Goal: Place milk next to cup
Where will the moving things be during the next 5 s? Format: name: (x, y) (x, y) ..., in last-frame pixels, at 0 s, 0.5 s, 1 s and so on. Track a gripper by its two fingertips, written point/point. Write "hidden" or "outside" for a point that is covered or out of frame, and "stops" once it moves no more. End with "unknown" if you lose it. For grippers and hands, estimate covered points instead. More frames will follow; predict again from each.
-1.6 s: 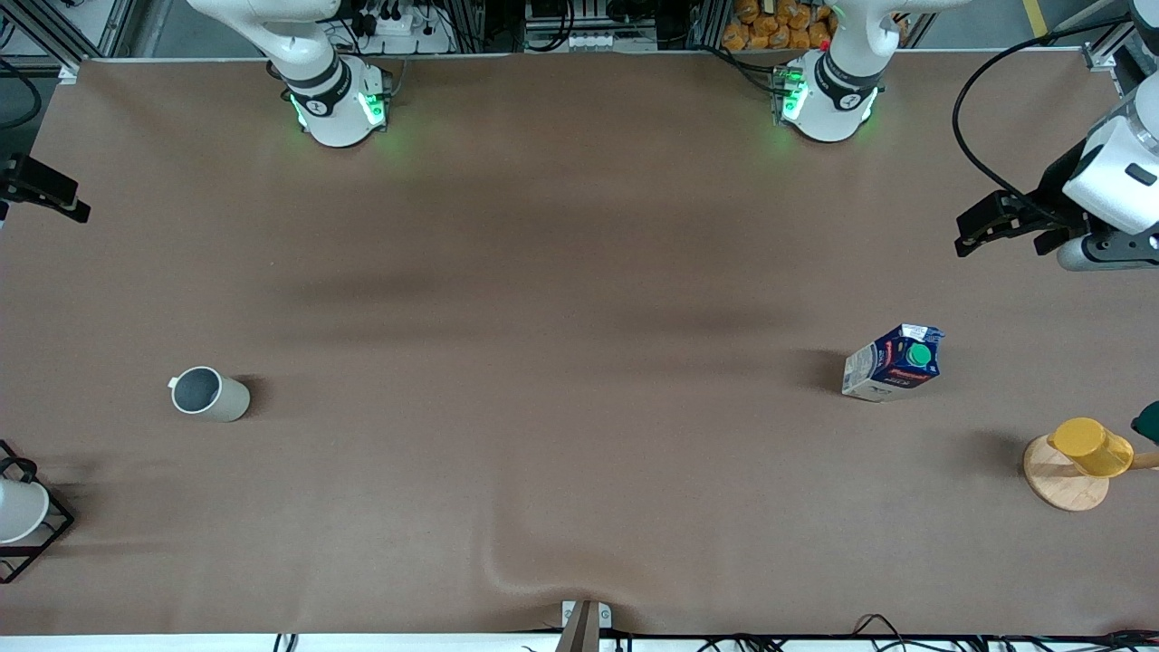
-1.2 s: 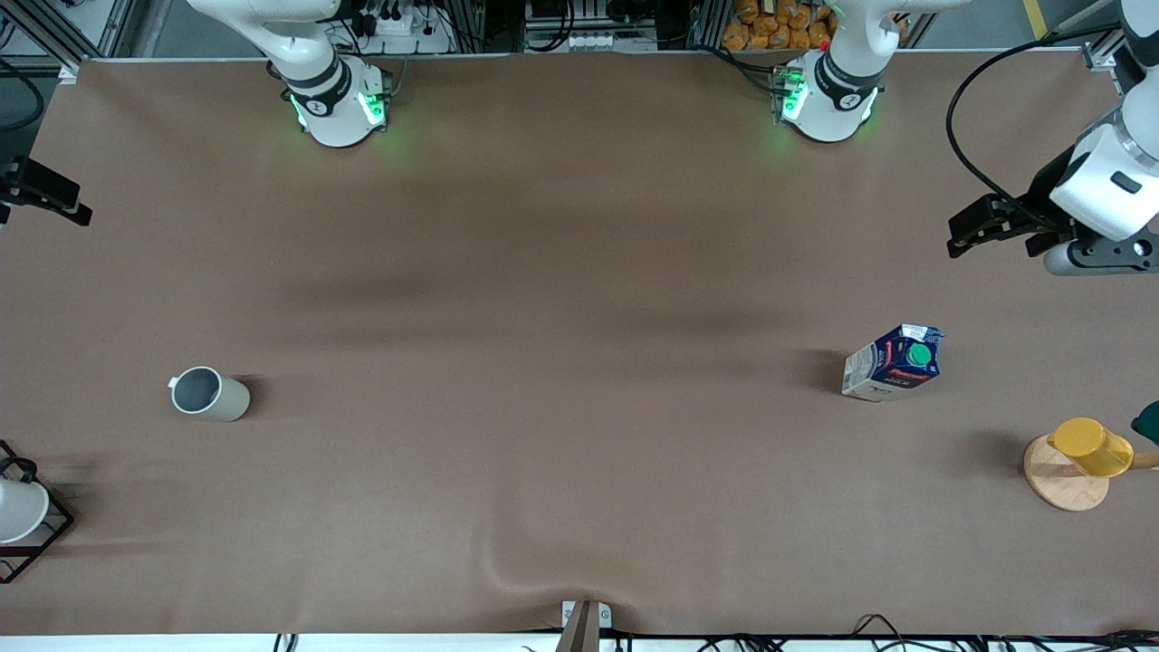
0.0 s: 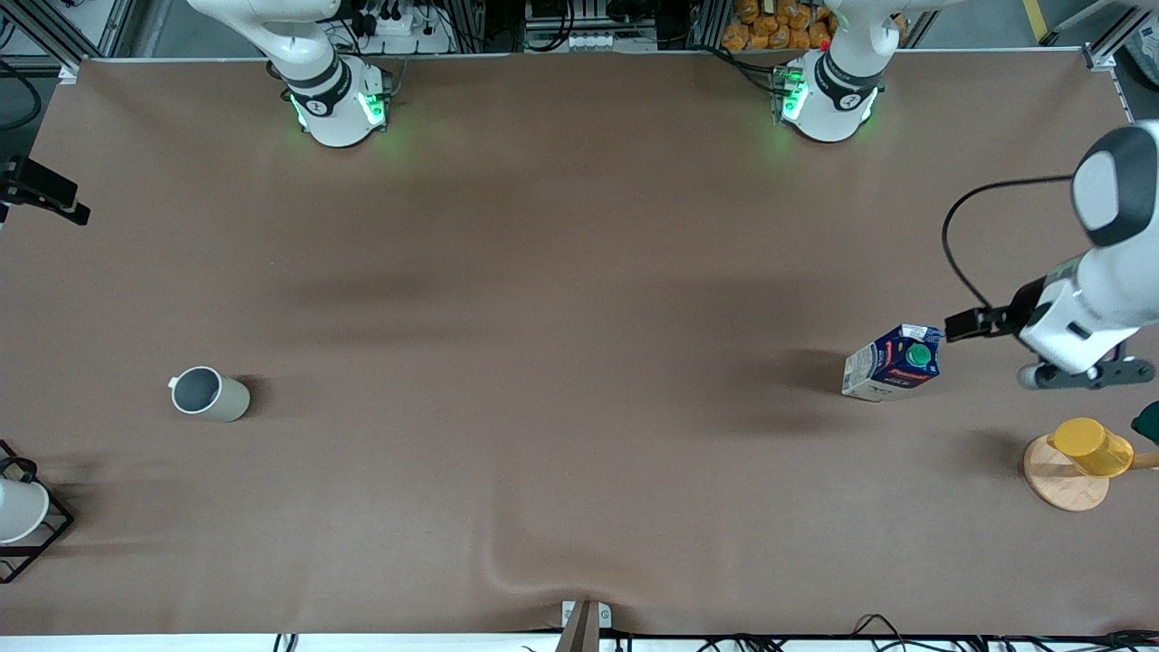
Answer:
grey mug: (210, 393) (210, 393) (210, 393) (210, 393) (210, 393) (210, 393) (250, 396) (352, 410) (515, 411) (564, 368) (552, 368)
blue and white milk carton: (893, 362) (893, 362) (893, 362) (893, 362) (893, 362) (902, 368) (916, 351) (920, 348) (899, 350) (838, 353) (776, 345)
robot's left gripper: (952, 336)/(1015, 331) (915, 352)/(974, 351) (902, 348)/(958, 350) (884, 343)/(939, 347) (892, 344)/(932, 347) (908, 351)/(931, 353) (924, 334)/(947, 335) (929, 330)/(953, 330) (907, 330)/(931, 329) (843, 329)/(866, 326) (753, 311)/(776, 306)
robot's right gripper: (8, 216)/(84, 218) (13, 232)/(88, 234) (87, 325)/(149, 328) (132, 383)/(187, 379) (141, 408)/(193, 390) (167, 402)/(203, 387) (220, 405)/(223, 404) (325, 426)/(328, 424) (488, 428)/(491, 426) (551, 385)/(553, 384) (525, 386)/(541, 375)

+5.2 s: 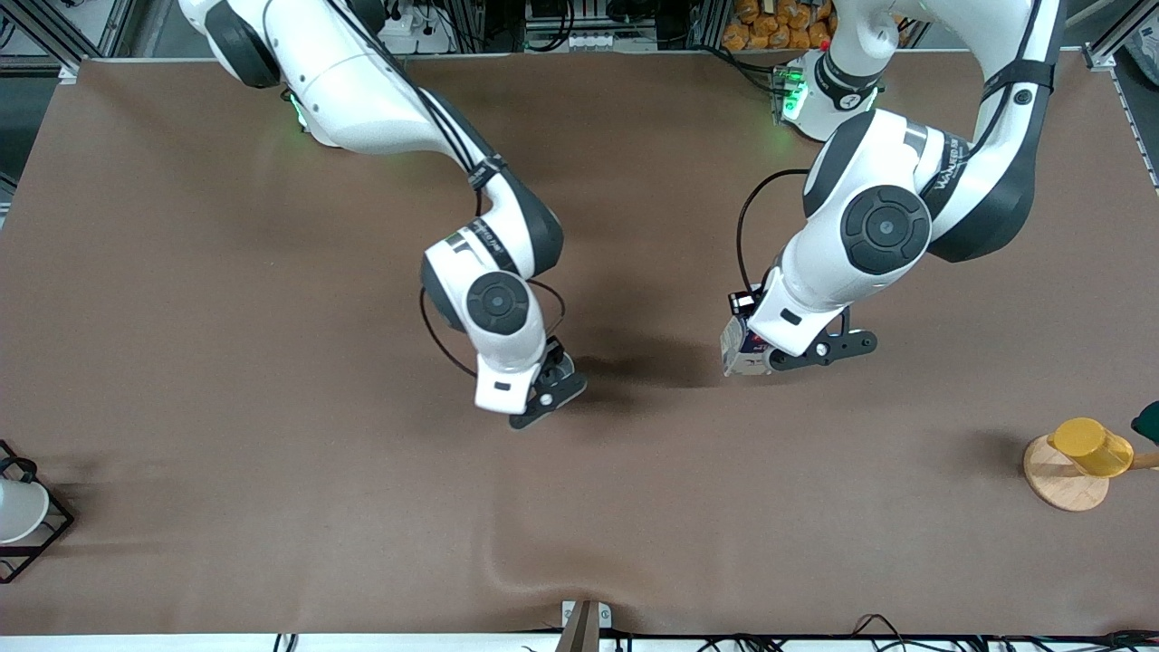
blue and white milk carton: (755, 340) (715, 324) (630, 288) (595, 295) (572, 312) (558, 320) (554, 320) stops
robot's left gripper: (750, 311)/(773, 306) (715, 296)/(738, 291) (616, 246)/(639, 241) (574, 261)/(595, 258) (549, 280)/(569, 278) (547, 294)/(567, 291) (543, 296)/(562, 293) (531, 301)/(575, 295) (525, 308)/(578, 300) (566, 297)/(624, 281) (720, 330)/(781, 310)
robot's right gripper: (508, 394)/(541, 373) (313, 422)/(374, 403) (153, 396)/(217, 388) (86, 268)/(159, 259) (66, 248)/(139, 247) (62, 244)/(134, 244) (69, 245)/(141, 244) stops

